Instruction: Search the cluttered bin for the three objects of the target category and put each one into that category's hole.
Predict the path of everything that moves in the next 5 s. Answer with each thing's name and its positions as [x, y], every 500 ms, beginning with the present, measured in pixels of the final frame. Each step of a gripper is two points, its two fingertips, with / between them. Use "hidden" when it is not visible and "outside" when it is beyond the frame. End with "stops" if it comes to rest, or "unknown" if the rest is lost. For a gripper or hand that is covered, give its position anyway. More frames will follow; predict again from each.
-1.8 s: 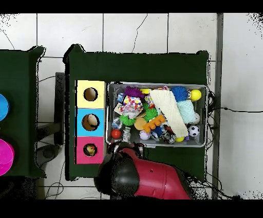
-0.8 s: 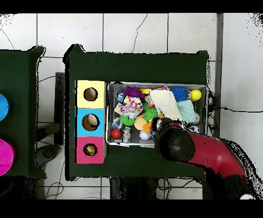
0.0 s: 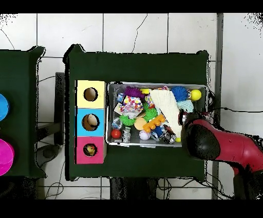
cream knitted cloth: [169, 111] [169, 111] [168, 111] [166, 110] [164, 109] [164, 109] [165, 109] [165, 110] [165, 109] [164, 108] [162, 106]
gripper: [189, 109]/[199, 109] [193, 110]/[202, 110] [183, 115]/[190, 114] [174, 113]/[182, 112] [167, 109]/[174, 109] [168, 111]/[176, 109] [175, 117]/[183, 115] [180, 122]/[188, 120] [179, 123]/[186, 121] [171, 119]/[179, 117] [166, 115]/[174, 113]

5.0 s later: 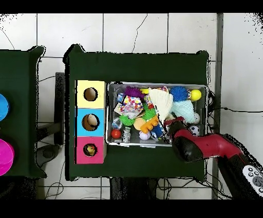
cream knitted cloth: [162, 106] [163, 107] [165, 107] [167, 108] [168, 109] [167, 109] [162, 107] [157, 108] [147, 109] [137, 111] [133, 112]
light blue cloth: [180, 112] [180, 112] [179, 112] [179, 112] [180, 112] [179, 113] [173, 115] [166, 118] [153, 120] [143, 122] [139, 122]
polka-dot cloth: [131, 107] [131, 107] [131, 107] [131, 107] [131, 107] [131, 107] [131, 106] [130, 106] [128, 105] [124, 105] [121, 104]
polka-dot cloth: [157, 98] [157, 98] [157, 98] [157, 99] [158, 99] [158, 99] [157, 99] [154, 100] [151, 101] [147, 103] [143, 103]
orange toy block: [150, 123] [151, 123] [153, 123] [153, 123] [153, 123] [153, 123] [150, 124] [141, 127] [137, 129] hidden hidden
round wooden piece: [140, 124] [140, 124] [140, 124] [140, 124] [140, 124] [140, 124] [139, 124] [135, 125] [132, 126] hidden hidden
gripper: [166, 115]/[174, 113] [171, 111]/[178, 109] [176, 112]/[183, 109] [180, 112]/[184, 111] [182, 113]/[182, 113] [180, 114]/[180, 114] [168, 119]/[168, 119] [155, 118]/[155, 118] [141, 116]/[141, 116] [130, 119]/[130, 119] [125, 120]/[125, 120]

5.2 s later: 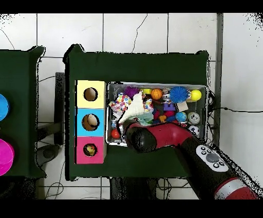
cream knitted cloth: [132, 112] [129, 112] [125, 114] [122, 116] [122, 116] [124, 116] stops
light blue cloth: [138, 123] [136, 123] [132, 124] [131, 125] [131, 125] [133, 124] [139, 123] [148, 122] [155, 119] [160, 117] [175, 113]
gripper: [125, 120]/[125, 120] [123, 121]/[123, 121] [117, 123]/[117, 123] [116, 123]/[116, 123] [116, 123]/[116, 123] [122, 123]/[122, 123] [139, 119]/[139, 119] [156, 118]/[156, 118] [167, 117]/[167, 117] [173, 117]/[173, 117] [188, 114]/[188, 114]

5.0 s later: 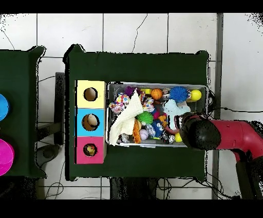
cream knitted cloth: [125, 116] [125, 116] [125, 116] [125, 116] [125, 116] [125, 116] [125, 117] [125, 118] [125, 121] [129, 121] [136, 118]
light blue cloth: [175, 113] [180, 109] [178, 107] [174, 108] stops
polka-dot cloth: [120, 104] [120, 104] [120, 104] [120, 104] [120, 104] [120, 104] [120, 104] [121, 107] [122, 111] [129, 112] [136, 110]
polka-dot cloth: [144, 104] [144, 104] [144, 104] [144, 104] [144, 104] [144, 104] [144, 104] [145, 106] [146, 110] [152, 111] [156, 110]
gripper: [191, 112]/[191, 112] [192, 109]/[192, 109] [188, 108]/[191, 107] [182, 108]/[191, 106] [160, 103]/[169, 101] [138, 101]/[147, 99] [126, 100]/[134, 98] [121, 110]/[129, 107] [126, 119]/[133, 116] [137, 116]/[142, 114] [143, 114]/[143, 114]

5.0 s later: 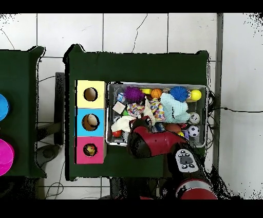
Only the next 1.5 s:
cream knitted cloth: [136, 118] [141, 118] [161, 115] [171, 114]
polka-dot cloth: [136, 110] [141, 109] [164, 106] [174, 105]
polka-dot cloth: [156, 110] [159, 111] [173, 107] [180, 105]
gripper: [142, 114]/[142, 114] [146, 113]/[146, 113] [170, 112]/[170, 112] [182, 112]/[182, 112]

